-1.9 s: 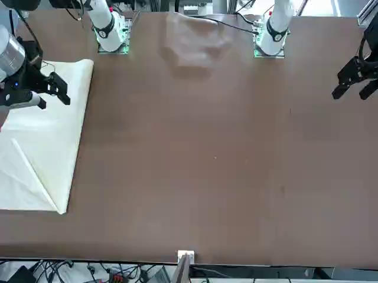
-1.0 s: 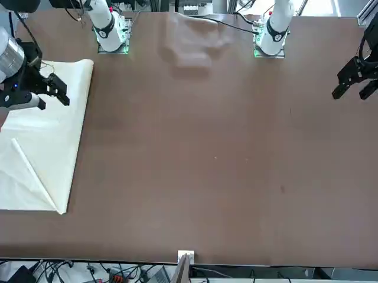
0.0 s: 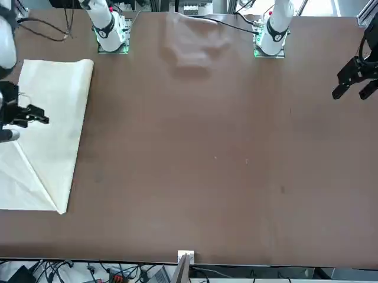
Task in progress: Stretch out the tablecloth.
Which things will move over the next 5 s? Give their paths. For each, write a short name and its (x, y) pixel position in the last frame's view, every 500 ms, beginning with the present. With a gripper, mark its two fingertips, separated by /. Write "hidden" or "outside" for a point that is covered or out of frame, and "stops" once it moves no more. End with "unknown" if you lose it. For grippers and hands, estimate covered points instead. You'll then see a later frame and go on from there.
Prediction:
left gripper: (47, 122)/(26, 126) (21, 131)/(0, 140) (20, 143)/(1, 155) (22, 151)/(5, 166) (25, 153)/(10, 169) (25, 150)/(10, 165) (27, 147)/(11, 162) (25, 146)/(11, 158) (23, 149)/(15, 156) (24, 152)/(19, 156) (35, 155)/(32, 157)

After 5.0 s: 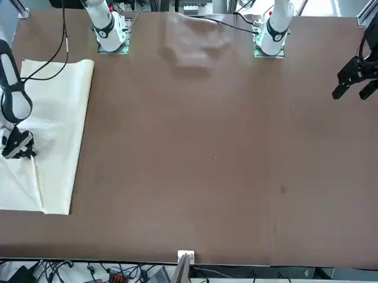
white tablecloth: (43, 139) (45, 140) (49, 141) (51, 141) (54, 142) (58, 144) (60, 144) stops
left gripper: (35, 155)/(32, 157) (50, 158)/(48, 160) (71, 161)/(69, 162) (88, 161)/(87, 163) (106, 162)/(104, 163) (122, 162)/(120, 163) (130, 165)/(129, 167) (135, 171)/(135, 172) (139, 176)/(138, 177) (136, 180)/(135, 182) (134, 183)/(132, 185)

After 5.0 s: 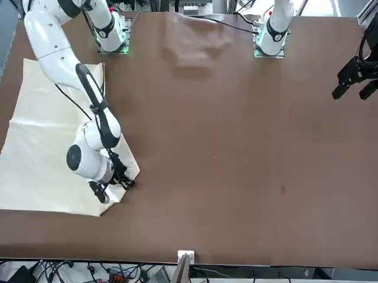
white tablecloth: (63, 144) (63, 144) (64, 143) (67, 141) (71, 140) (72, 140) (74, 140) stops
left gripper: (134, 183)/(132, 185) (133, 186)/(132, 188) (133, 190)/(132, 192) (137, 193)/(135, 196) (143, 195)/(141, 197) (145, 196)/(143, 198) (147, 198)/(145, 199) (150, 196)/(149, 198) (142, 201)/(140, 203) (136, 204)/(135, 206) (135, 205)/(134, 207)

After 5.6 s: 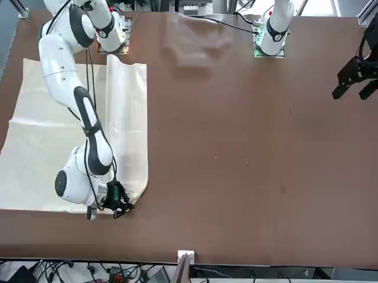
white tablecloth: (75, 137) (75, 137) (75, 137) (76, 138) (77, 139) (79, 139) (80, 139) (82, 140) stops
left gripper: (133, 206)/(132, 208) (134, 206)/(133, 208) (135, 206)/(134, 208) (139, 205)/(138, 207) (145, 205)/(144, 206) (150, 204)/(149, 206) (149, 206)/(149, 208) (145, 205)/(145, 211) (141, 202)/(141, 215) (139, 200)/(129, 226) (123, 204)/(114, 229)

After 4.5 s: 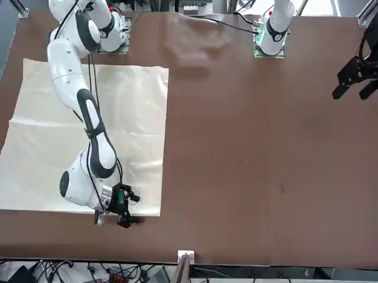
left gripper: (139, 200)/(129, 226) (123, 204)/(114, 229) (107, 211)/(99, 214) (88, 191)/(79, 190) (69, 167)/(47, 169) (61, 154)/(39, 154) (54, 140)/(31, 140) (66, 137)/(45, 137) (83, 137)/(66, 137) (96, 140)/(87, 140) (106, 142)/(101, 143)

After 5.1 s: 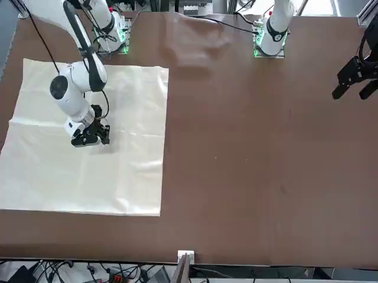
left gripper: (108, 143)/(105, 143) (112, 144)/(109, 144) (118, 144)/(115, 145) (126, 144)/(123, 145) (139, 144)/(136, 145) (157, 142)/(153, 143) (164, 144)/(161, 145) (154, 151)/(145, 151) (124, 156)/(107, 154) (87, 144)/(66, 143) (68, 134)/(45, 133)

